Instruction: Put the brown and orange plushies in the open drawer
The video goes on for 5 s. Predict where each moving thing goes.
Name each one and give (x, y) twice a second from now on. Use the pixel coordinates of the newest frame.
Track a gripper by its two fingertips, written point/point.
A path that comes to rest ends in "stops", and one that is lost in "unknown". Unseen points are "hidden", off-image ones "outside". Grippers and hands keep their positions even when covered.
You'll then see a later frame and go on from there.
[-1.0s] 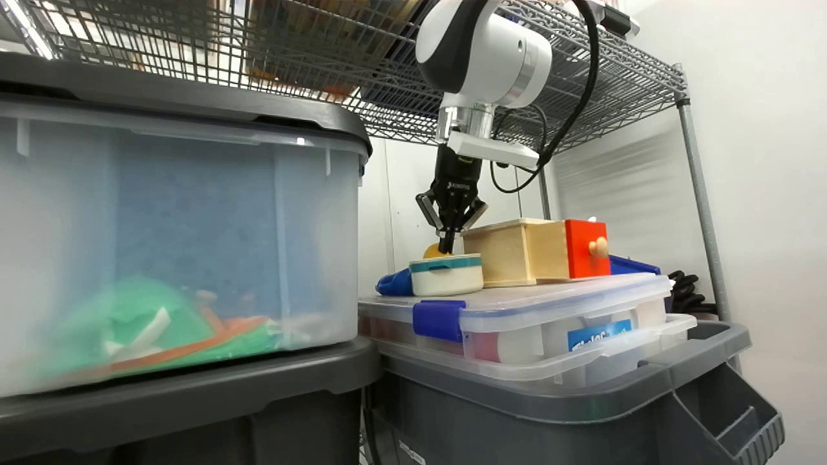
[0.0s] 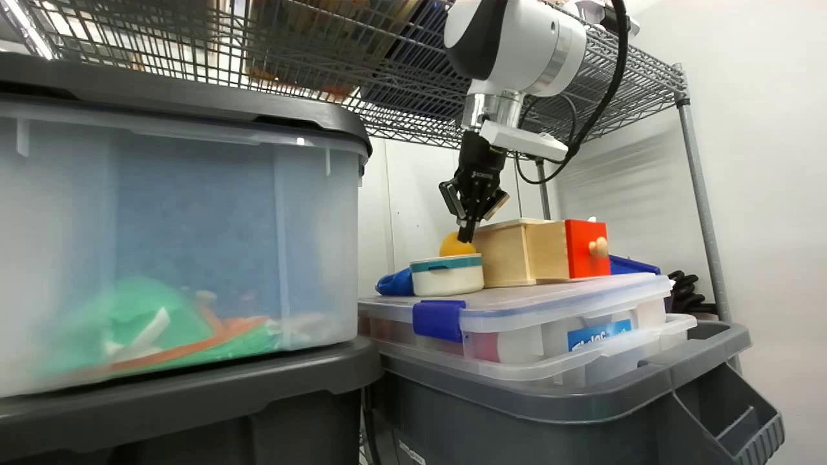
round orange plushie: (457, 249) (462, 243) (463, 233) (470, 228) (483, 224) (500, 211) (517, 198) (536, 199) (554, 210) (561, 219) (562, 224)
gripper: (465, 241)/(464, 241) (470, 235)/(468, 235) (472, 222)/(471, 222) (477, 218)/(476, 218) (494, 213)/(492, 213) (511, 201)/(509, 201) (528, 183)/(527, 182) (547, 188)/(546, 188) (567, 200)/(566, 199) (571, 210)/(570, 210) (575, 211)/(563, 210)

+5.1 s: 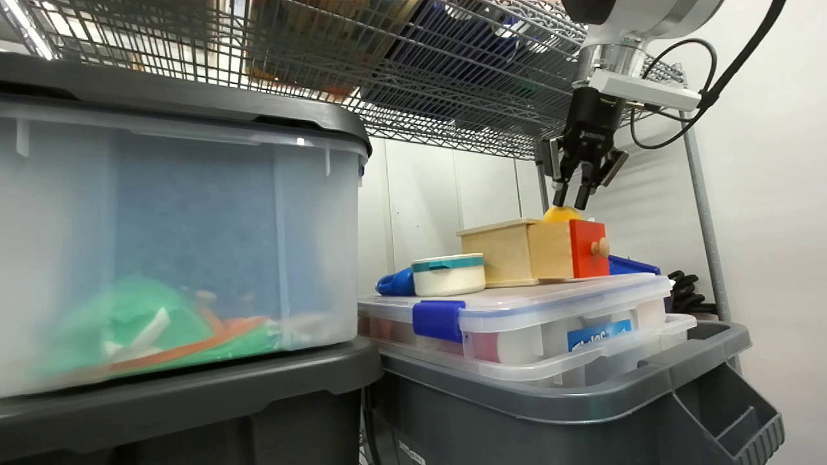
gripper: (578, 209)/(559, 206) (589, 195)/(544, 188) (588, 196)/(539, 188) (576, 200)/(526, 191) (554, 206)/(503, 196) (549, 211)/(497, 201) (547, 218)/(495, 208) (564, 211)/(507, 201) (618, 200)/(550, 192) (685, 192)/(611, 191) (711, 191)/(644, 188)

